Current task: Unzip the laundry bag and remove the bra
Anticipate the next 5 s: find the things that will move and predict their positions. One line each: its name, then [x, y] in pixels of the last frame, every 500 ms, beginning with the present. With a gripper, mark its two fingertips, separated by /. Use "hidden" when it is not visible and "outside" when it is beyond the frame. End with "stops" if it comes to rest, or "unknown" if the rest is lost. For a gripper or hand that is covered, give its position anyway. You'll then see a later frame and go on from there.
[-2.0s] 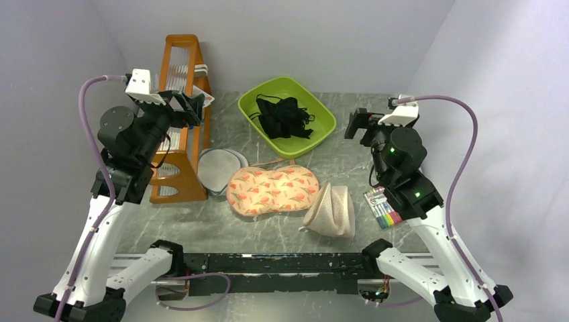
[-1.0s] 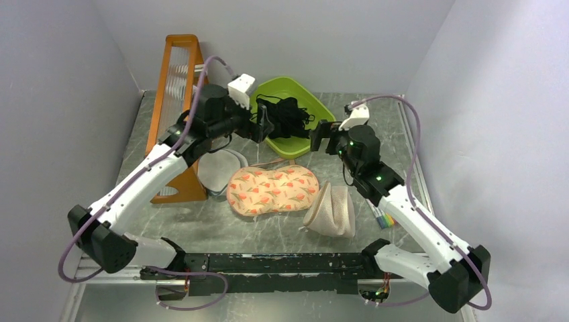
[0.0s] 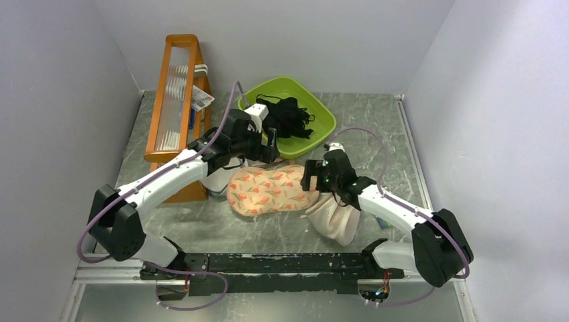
peach floral laundry bag: [272, 189] [272, 189] [272, 189] [284, 177] [285, 175] [283, 176] [282, 175] [278, 172] [270, 164] stops
green plastic basin: [287, 117] [287, 117] [287, 117] [305, 110] [315, 109] stops
black garment: [284, 117] [284, 117] [284, 117] [301, 112] [311, 112] stops
beige mesh pouch: [334, 217] [344, 216] [344, 216] [344, 216] [344, 217] [349, 221] [354, 221] stops
robot's left gripper: [258, 148]/[279, 154] [259, 167]/[279, 171] [251, 161]/[272, 167] [258, 167]/[277, 173] [269, 171]/[287, 178] [277, 165]/[295, 171] [286, 181]/[304, 188] [280, 182]/[298, 191] [277, 178]/[294, 197] [275, 184]/[277, 201] [284, 181]/[285, 196]
robot's right gripper: [302, 182]/[325, 182] [312, 171]/[334, 173] [262, 155]/[280, 153] [283, 140]/[301, 143] [289, 167]/[309, 165] [307, 195]/[328, 197] [324, 178]/[345, 184] [302, 180]/[315, 182] [297, 170]/[310, 171] [304, 167]/[319, 168] [309, 173]/[324, 173]

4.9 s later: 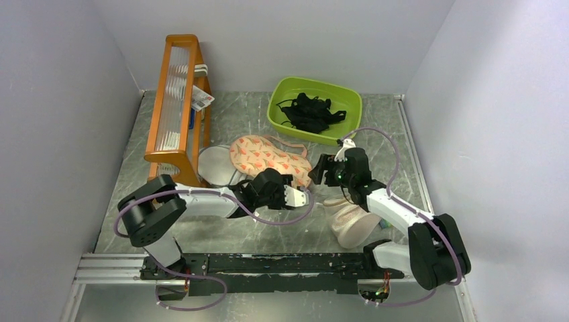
robot's left gripper: [284, 179]/[286, 196] [292, 177]/[292, 178] [290, 175]/[290, 175] [292, 174]/[292, 175] [293, 174]/[293, 175] [295, 177]/[295, 177] [296, 174]/[296, 174] [294, 168]/[296, 178] [297, 169]/[300, 183] [297, 175]/[299, 180] [299, 177]/[300, 178]
robot's right gripper: [309, 173]/[324, 174] [307, 178]/[319, 174] [303, 180]/[310, 176] [298, 182]/[304, 179] [298, 177]/[302, 175] [298, 177]/[300, 176] [308, 173]/[308, 172] [317, 171]/[318, 171] [306, 176]/[307, 175] [304, 178]/[304, 177] [314, 172]/[315, 171]

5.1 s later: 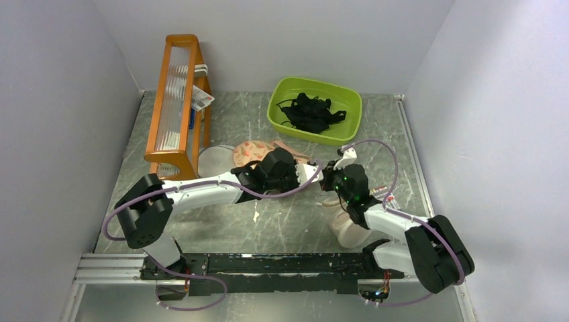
peach floral laundry bag: [271, 163] [272, 166] [272, 168] [272, 167] [274, 167] [280, 167] [280, 174] [281, 174] [285, 170] [288, 173] [291, 179]
robot's left gripper: [300, 178]/[300, 179] [300, 172]/[304, 187] [299, 169]/[305, 187] [300, 177]/[302, 182] [300, 178]/[300, 178] [297, 176]/[298, 179] [298, 172]/[302, 192] [297, 174]/[301, 188] [295, 176]/[295, 176] [294, 178]/[294, 179] [297, 178]/[299, 192]
robot's right gripper: [317, 172]/[317, 171] [313, 174]/[314, 174] [305, 179]/[305, 178] [304, 179]/[305, 178] [309, 176]/[310, 176] [312, 173]/[313, 172] [304, 177]/[305, 177] [302, 179]/[302, 178] [306, 175]/[306, 174] [313, 172]/[314, 172] [308, 175]/[308, 175]

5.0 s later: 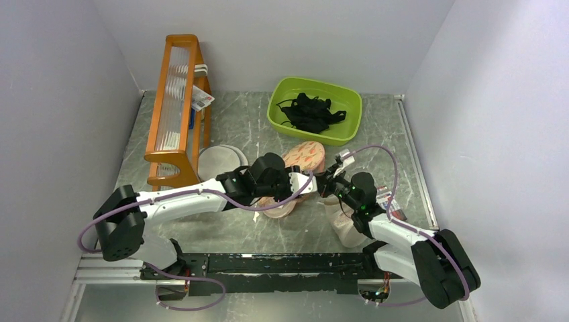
peach floral laundry bag: [291, 179] [292, 180] [293, 174] [293, 175] [291, 178] [286, 186] [283, 192] [282, 192] [280, 190] [273, 189] [272, 189]
robot's left gripper: [297, 179]/[298, 192] [295, 171]/[302, 191] [295, 174]/[296, 175] [294, 172]/[294, 172] [294, 178]/[294, 178] [296, 174]/[300, 194] [302, 169]/[311, 190] [304, 173]/[309, 184] [303, 174]/[303, 174] [293, 173]/[293, 173] [291, 172]/[291, 172]
robot's right gripper: [308, 175]/[309, 175] [306, 176]/[306, 176] [307, 176]/[308, 175] [324, 169]/[325, 169] [322, 170]/[323, 170] [315, 174]/[315, 174] [310, 177]/[310, 176] [309, 177]/[310, 176] [310, 174]/[311, 174] [315, 171]/[315, 171] [319, 171]/[320, 171]

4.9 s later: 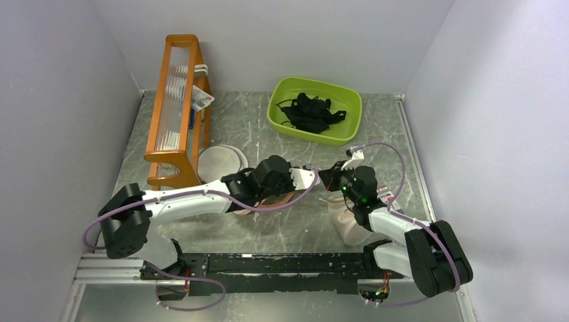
peach floral laundry bag: [272, 189] [272, 189] [275, 185] [278, 183] [282, 183] [290, 196] [294, 205] [294, 206] [296, 205] [291, 199] [285, 191]
robot's left gripper: [292, 174]/[292, 174] [288, 165]/[288, 165] [292, 162]/[292, 162] [294, 162]/[294, 162] [284, 157]/[284, 157] [310, 173]/[310, 173] [319, 187]/[323, 211] [313, 193]/[315, 217] [310, 196]/[312, 215] [300, 181]/[303, 192] [258, 136]/[275, 153]
robot's right gripper: [319, 171]/[320, 171] [315, 171]/[316, 171] [313, 171]/[313, 171] [312, 170]/[312, 170] [324, 165]/[338, 164] [332, 166]/[348, 167] [341, 164]/[357, 167] [341, 165]/[357, 168] [340, 165]/[356, 169] stops

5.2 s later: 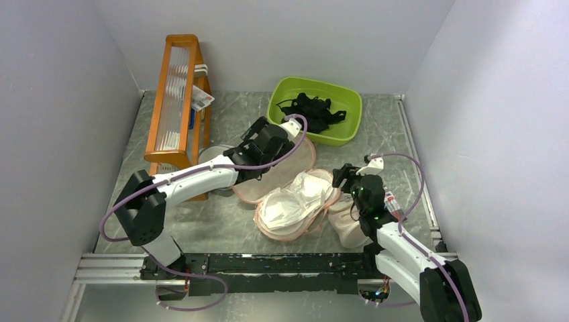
white bra: [295, 202] [295, 202] [295, 202] [295, 202] [295, 202] [296, 202] [297, 200] [298, 198] [300, 191] [303, 171] [314, 132]
robot's left gripper: [254, 130]/[273, 147] [257, 146]/[267, 154] [249, 140]/[267, 153] [251, 128]/[273, 144] [231, 116]/[259, 128] [225, 114]/[254, 124] stops
robot's right gripper: [335, 169]/[350, 172] [332, 169]/[348, 170] [328, 171]/[343, 172] [325, 170]/[341, 170] [287, 175]/[301, 168] [260, 217]/[270, 207] [264, 224]/[270, 217] [267, 222]/[275, 214] [277, 203]/[278, 202] [307, 160]/[309, 159] [326, 112]/[327, 112]

